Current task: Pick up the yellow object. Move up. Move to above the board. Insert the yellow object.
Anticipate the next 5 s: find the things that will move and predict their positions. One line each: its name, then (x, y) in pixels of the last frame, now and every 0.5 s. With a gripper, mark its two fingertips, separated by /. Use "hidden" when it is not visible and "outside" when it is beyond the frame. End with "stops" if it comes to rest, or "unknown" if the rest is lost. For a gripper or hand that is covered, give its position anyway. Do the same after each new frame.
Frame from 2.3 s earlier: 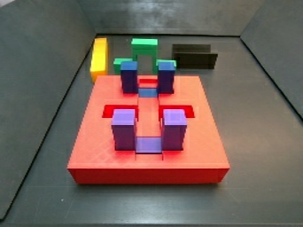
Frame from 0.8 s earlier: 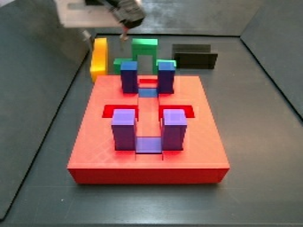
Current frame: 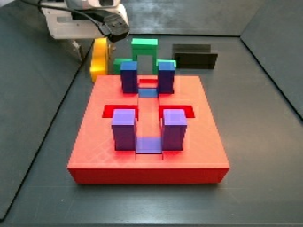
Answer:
robot gripper: (81, 61)/(109, 60) (88, 60)/(103, 60) (87, 60)/(103, 60) (88, 59)/(104, 60) (89, 57)/(105, 59) (89, 57)/(105, 58) outside outside outside outside outside

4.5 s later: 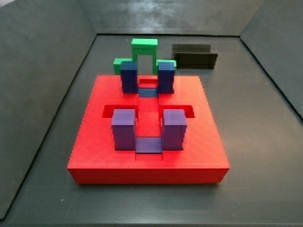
yellow bar: hidden hidden (136, 6) (135, 19) (135, 36) (134, 54) (150, 81) (154, 88) (146, 95) (145, 102) (145, 108)
robot gripper: outside outside outside (124, 13)/(155, 14) (123, 33)/(153, 34) (123, 53)/(151, 54) (134, 82)/(164, 81) (137, 89)/(168, 87) (130, 95)/(161, 95) (130, 102)/(159, 102) (131, 107)/(159, 107)

